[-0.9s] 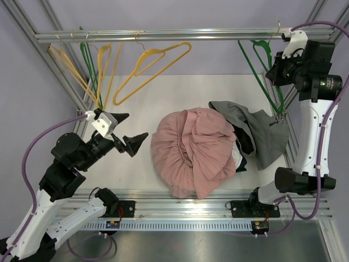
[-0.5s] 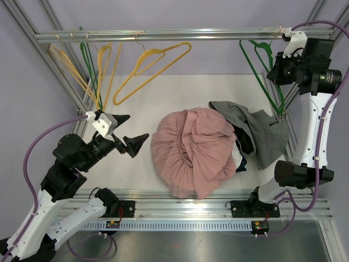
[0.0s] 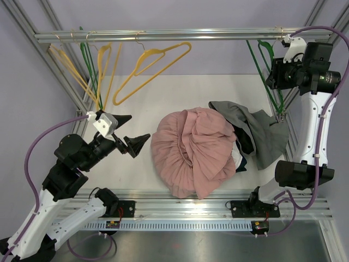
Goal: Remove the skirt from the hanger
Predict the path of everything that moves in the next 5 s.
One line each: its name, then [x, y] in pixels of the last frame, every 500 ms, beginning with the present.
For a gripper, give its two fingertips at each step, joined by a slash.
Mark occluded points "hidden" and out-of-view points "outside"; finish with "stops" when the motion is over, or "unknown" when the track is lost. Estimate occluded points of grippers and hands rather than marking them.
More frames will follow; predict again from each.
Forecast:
green hanger: [267, 73] [265, 71] [261, 61] [263, 63] [262, 60] [263, 61] [263, 71] stops
gray skirt: [256, 130] [256, 130] [256, 130] [256, 130] [256, 131] [255, 131] [254, 132] [258, 141] [251, 137] [235, 95] [216, 118]
robot's left gripper: [133, 117]/[150, 134] [136, 118]/[153, 134] [136, 119]/[153, 135] [138, 122]/[154, 137] [138, 123]/[155, 138] [139, 124]/[155, 139] [138, 126]/[154, 140] [136, 126]/[153, 140] [136, 125]/[152, 140] [135, 126]/[152, 140] [126, 128]/[143, 142]
robot's right gripper: [266, 82]/[276, 81] [269, 84]/[292, 75] [250, 116]/[260, 94] [242, 140]/[250, 124] [238, 142]/[248, 130] [238, 140]/[243, 136] [246, 134]/[246, 134] [251, 136]/[251, 136] [254, 109]/[254, 109] [247, 61]/[247, 61] [201, 92]/[201, 92]

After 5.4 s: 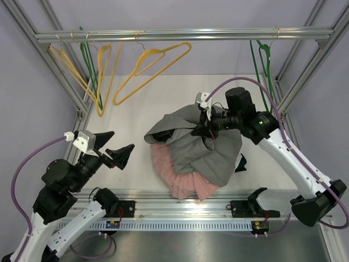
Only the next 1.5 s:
robot's left gripper: [115, 132]/[134, 144] [115, 135]/[133, 142] [112, 134]/[130, 137] [88, 138]/[110, 133]
robot's right gripper: [192, 132]/[192, 132] [199, 157]/[201, 142] [203, 139]/[209, 118] [223, 103]/[244, 95]

